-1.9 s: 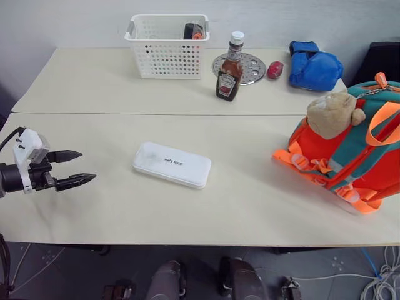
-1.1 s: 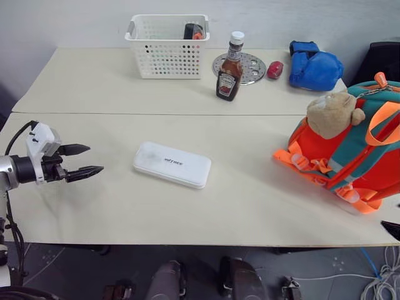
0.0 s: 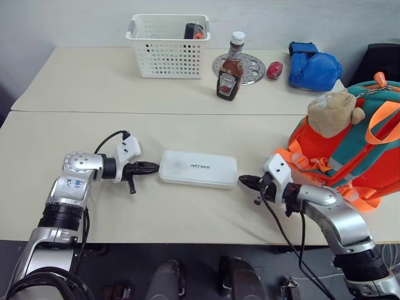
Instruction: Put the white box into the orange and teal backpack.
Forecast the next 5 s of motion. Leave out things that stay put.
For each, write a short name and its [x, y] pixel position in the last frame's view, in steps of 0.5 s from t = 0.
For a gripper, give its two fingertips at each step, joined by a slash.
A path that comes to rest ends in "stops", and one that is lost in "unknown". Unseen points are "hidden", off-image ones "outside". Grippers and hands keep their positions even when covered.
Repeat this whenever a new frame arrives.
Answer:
white flat box: [198, 169] [201, 169] [201, 169] [196, 170] [192, 172] [189, 172] [199, 162] [200, 150] [172, 117] [162, 108] [177, 121]
orange and teal backpack: [356, 144] [356, 144] [356, 144] [356, 144] [356, 144] [356, 144] [356, 141] [355, 135] [345, 137] [301, 169] [303, 175]
tan plush hamster keychain: [333, 114] [333, 114] [333, 114] [333, 114] [333, 114] [333, 114] [332, 109] [327, 94] [299, 109] [252, 161] [250, 172]
left gripper: [159, 166]/[159, 169] [155, 169]/[157, 174] [164, 172]/[161, 175] [167, 175]/[163, 177] [170, 177]/[166, 179] [173, 179]/[168, 181] [182, 172]/[176, 175] [184, 161]/[178, 166] [164, 128]/[159, 133] [154, 119]/[149, 124] [162, 135]/[157, 139]
right gripper: [239, 176]/[238, 179] [250, 169]/[249, 171] [238, 166]/[237, 169] [269, 174]/[263, 178] [301, 182]/[289, 187] [350, 184]/[329, 190] [342, 149]/[326, 152] [319, 137]/[313, 137] [294, 147]/[288, 148] [282, 217]/[276, 223] [279, 225]/[273, 230]

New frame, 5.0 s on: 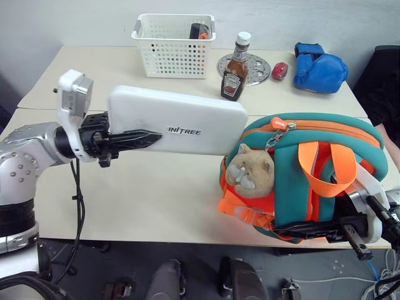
white flat box: [177, 121] [200, 120] [217, 137] [200, 117] [211, 125] [235, 137] [258, 149] hidden hidden hidden hidden
orange and teal backpack: [303, 175] [306, 176] [311, 178] [309, 174] [307, 171] [307, 169] [306, 167] [301, 165] [299, 160] [298, 158] [294, 157]
tan plush hamster keychain: [250, 172] [259, 167] [265, 174] [261, 167] [261, 167] [258, 166] [256, 165] [250, 170] [244, 154] [246, 149] [229, 128]
left gripper: [162, 135]/[157, 139] [184, 132]/[178, 136] [201, 148]/[195, 151] [182, 129]/[177, 132] [194, 137]/[188, 140] [221, 148]/[216, 149] [248, 159]/[244, 157] [248, 145]/[245, 173] [230, 130]/[225, 170] [242, 128]/[241, 167] [220, 117]/[224, 136]
right gripper: [279, 225]/[273, 230] [287, 226]/[281, 231] [288, 226]/[282, 230] [286, 223]/[279, 227] [282, 217]/[276, 221] [280, 214]/[274, 218] [277, 212]/[272, 216] [270, 208]/[264, 212] [267, 200]/[260, 203] [265, 197]/[259, 200] [266, 197]/[260, 200]

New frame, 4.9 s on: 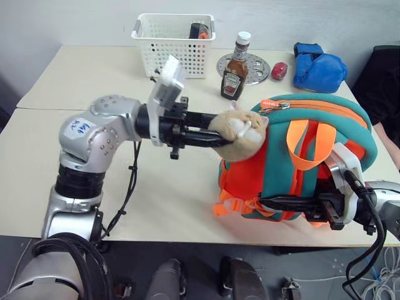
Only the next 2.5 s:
orange and teal backpack: [296, 157] [284, 155] [282, 159] [280, 163] stops
tan plush hamster keychain: [238, 134] [194, 105] [193, 132] [192, 158] [190, 172] [189, 172]
left gripper: [229, 123]/[233, 142] [183, 93]/[188, 111] [185, 122]/[187, 137] [186, 152]/[185, 163] [188, 166]/[185, 177] [156, 164]/[155, 187]
right gripper: [264, 198]/[258, 201] [275, 195]/[269, 197] [269, 201]/[263, 204] [263, 207]/[257, 210] [256, 211]/[249, 214] [306, 199]/[299, 219]

